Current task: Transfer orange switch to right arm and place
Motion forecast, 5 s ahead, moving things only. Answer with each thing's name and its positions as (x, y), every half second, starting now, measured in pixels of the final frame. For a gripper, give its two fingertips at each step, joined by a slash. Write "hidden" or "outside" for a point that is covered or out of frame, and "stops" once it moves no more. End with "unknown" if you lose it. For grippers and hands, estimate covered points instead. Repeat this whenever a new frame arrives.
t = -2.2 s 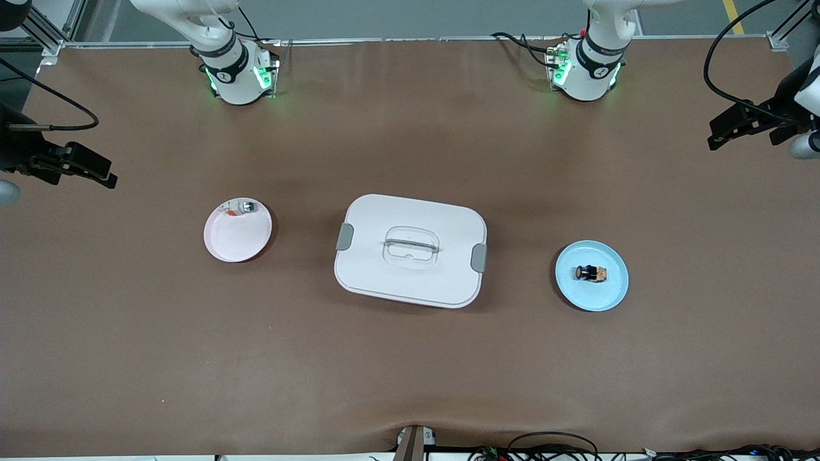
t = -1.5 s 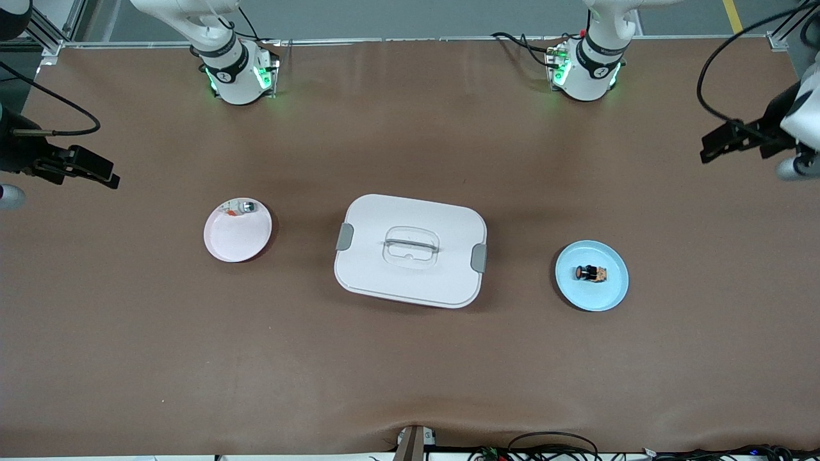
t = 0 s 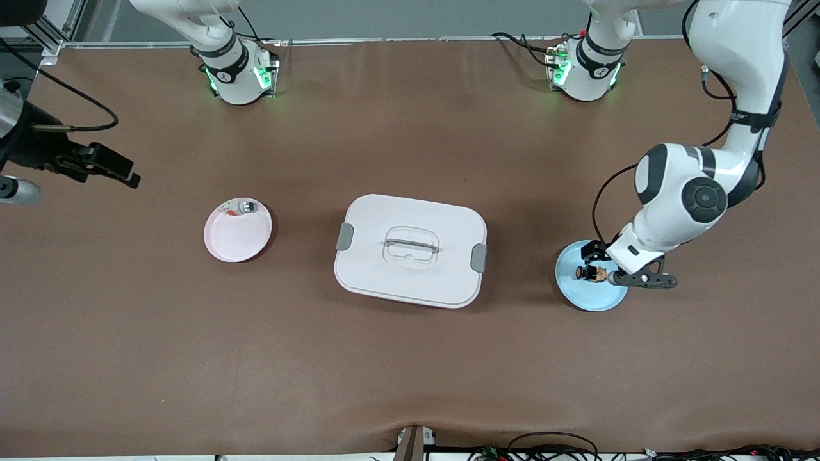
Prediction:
orange and black switch: (591, 273) (591, 273) (591, 273) (591, 273) (591, 273) (603, 268) (625, 251) (615, 231) (580, 210) (517, 188) (457, 174)
robot's left gripper: (589, 262)/(625, 265) (581, 270)/(616, 274) (580, 272)/(615, 276) (576, 272)/(609, 276) (578, 274)/(603, 277) (591, 275)/(619, 278) (608, 250)/(639, 251) (600, 234)/(630, 232) (557, 219)/(584, 209) (500, 199)/(524, 180) (439, 194)/(457, 167)
robot's right gripper: (88, 178)/(135, 183) (109, 167)/(157, 175) (107, 166)/(154, 175) (143, 126)/(191, 130) (141, 125)/(189, 130) (80, 112)/(135, 123) (59, 123)/(113, 136) (64, 153)/(117, 161) (55, 156)/(108, 159) stops

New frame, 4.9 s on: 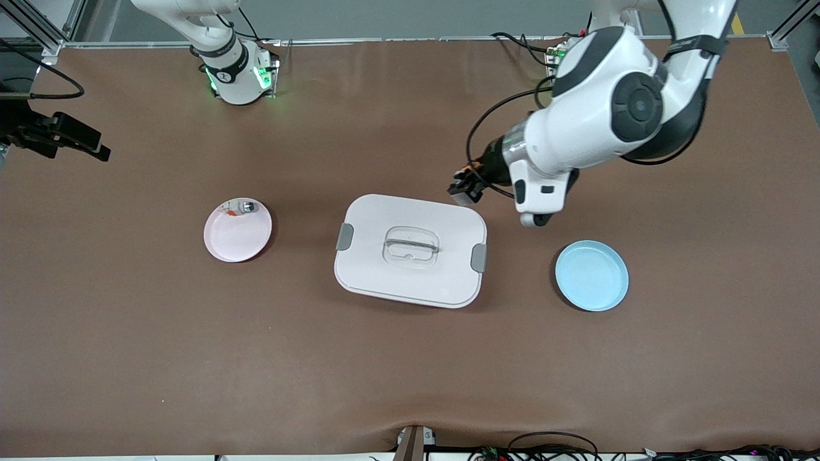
orange and black switch: (468, 174) (421, 174) (409, 174) (407, 178) stops
robot's left gripper: (453, 192)/(473, 167) (411, 201)/(421, 169) (400, 201)/(408, 169) (399, 202)/(406, 170) (401, 208)/(408, 176) stops
robot's right gripper: (58, 154)/(107, 156) (63, 160)/(112, 163) (113, 192)/(155, 192) (217, 204)/(244, 203) (330, 190)/(357, 187) (367, 196)/(393, 195) (384, 186)/(411, 184) (394, 183)/(421, 178) (402, 184)/(422, 181) (407, 194)/(423, 192) (411, 194)/(422, 193)

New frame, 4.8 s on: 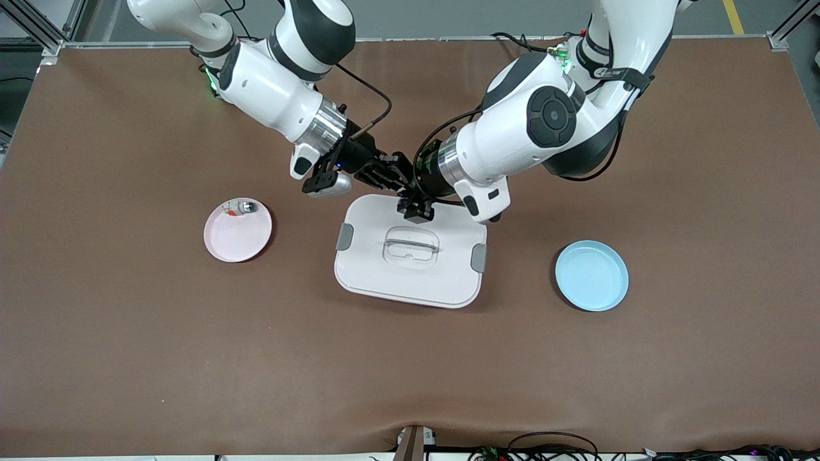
orange and black switch: (407, 182) (407, 187) (372, 214) (262, 232) (198, 232) (206, 226) (222, 227) (234, 227) stops
robot's left gripper: (402, 209)/(409, 178) (405, 216)/(415, 177) (440, 229)/(451, 188) (522, 252)/(550, 219) (597, 253)/(639, 232) (682, 243)/(733, 234) (705, 218)/(762, 213) (710, 183)/(768, 181) (711, 164)/(767, 161) stops
robot's right gripper: (411, 194)/(422, 193) (410, 196)/(421, 194) (381, 212)/(393, 209) (262, 233)/(275, 224) (185, 239)/(195, 225) (199, 234)/(204, 221) (215, 235)/(219, 223) (230, 232)/(233, 221) (235, 237)/(238, 227) (233, 248)/(245, 221) (214, 239)/(234, 209)

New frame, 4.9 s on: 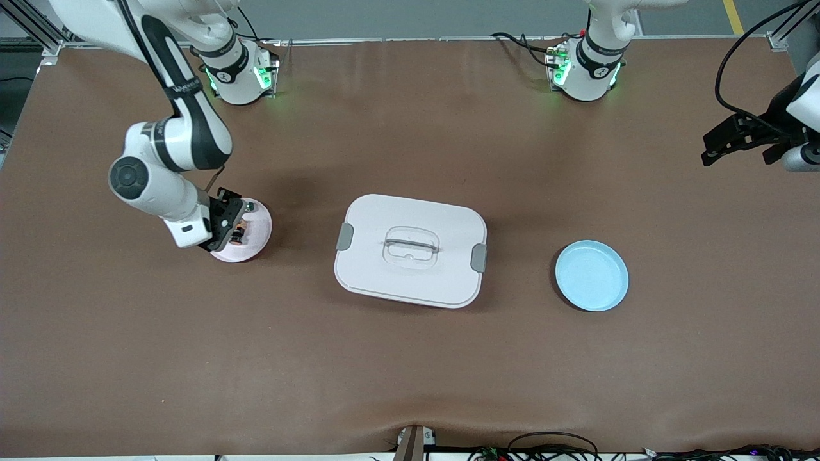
robot's left gripper: (706, 162)/(763, 160) (706, 162)/(762, 160) (706, 161)/(762, 159) (699, 158)/(755, 157) (677, 155)/(733, 157) (682, 142)/(739, 145) (688, 141)/(745, 143) stops
robot's right gripper: (222, 242)/(239, 211) (188, 232)/(220, 208) (160, 218)/(202, 206) (77, 184)/(127, 179) (69, 179)/(121, 173) (74, 165)/(125, 163) (67, 164)/(122, 163) (56, 165)/(108, 167) (63, 166)/(115, 171) (62, 166)/(114, 170) (54, 166)/(106, 170)

